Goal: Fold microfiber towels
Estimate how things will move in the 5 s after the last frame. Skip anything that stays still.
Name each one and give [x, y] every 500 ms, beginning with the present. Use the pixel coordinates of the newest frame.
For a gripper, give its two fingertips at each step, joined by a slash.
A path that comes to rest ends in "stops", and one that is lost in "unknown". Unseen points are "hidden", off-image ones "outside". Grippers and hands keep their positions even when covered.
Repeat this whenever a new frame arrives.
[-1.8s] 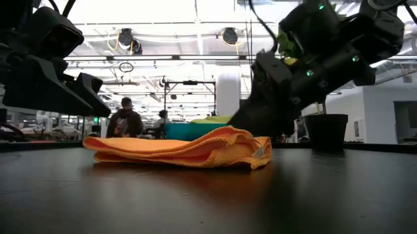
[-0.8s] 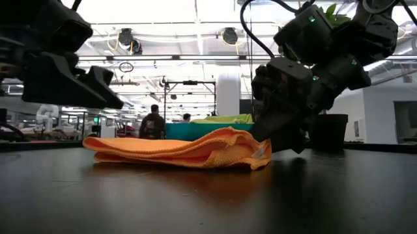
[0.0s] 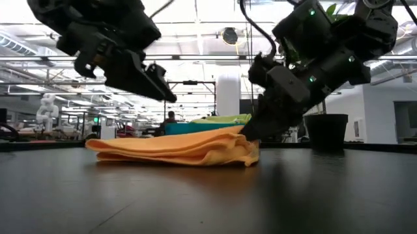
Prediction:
orange microfiber towel: [179, 147] [180, 144] [182, 135] [182, 132] [190, 127] [203, 121] [205, 110] [205, 97] [208, 98] [212, 108] [215, 115]
left gripper: [164, 98]/[176, 99] [173, 110]/[188, 111] [181, 106]/[190, 105] [168, 120]/[174, 117] [169, 118]/[173, 115] [180, 106]/[181, 103] [182, 94]/[184, 92] [183, 82]/[184, 80] [186, 88]/[187, 86] [191, 105]/[191, 103] [193, 115]/[194, 113]
right gripper: [240, 135]/[244, 138] [232, 133]/[236, 133] [216, 106]/[220, 105] [214, 100]/[217, 99] [218, 94]/[222, 93] [229, 87]/[231, 85] [231, 81]/[233, 79] [232, 74]/[234, 73] [234, 82]/[236, 81] [238, 99]/[240, 99] [240, 112]/[245, 110]

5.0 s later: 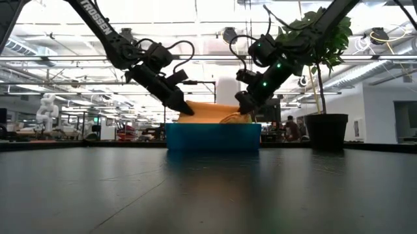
left gripper: [193, 115]/[194, 113] [189, 116]/[191, 114] [177, 47]/[180, 45] [147, 51]/[149, 49] [117, 54]/[118, 52] [108, 69]/[109, 67] [108, 75]/[109, 73] [109, 77]/[111, 75] stops
right gripper: [240, 112]/[245, 110] [242, 111]/[250, 115] [246, 55]/[249, 54] [278, 54]/[281, 52] [311, 52]/[312, 51] [319, 64]/[320, 62] [319, 68]/[320, 66] [320, 67]/[321, 66] [320, 62]/[321, 60] [318, 55]/[320, 53] [317, 51]/[319, 49]

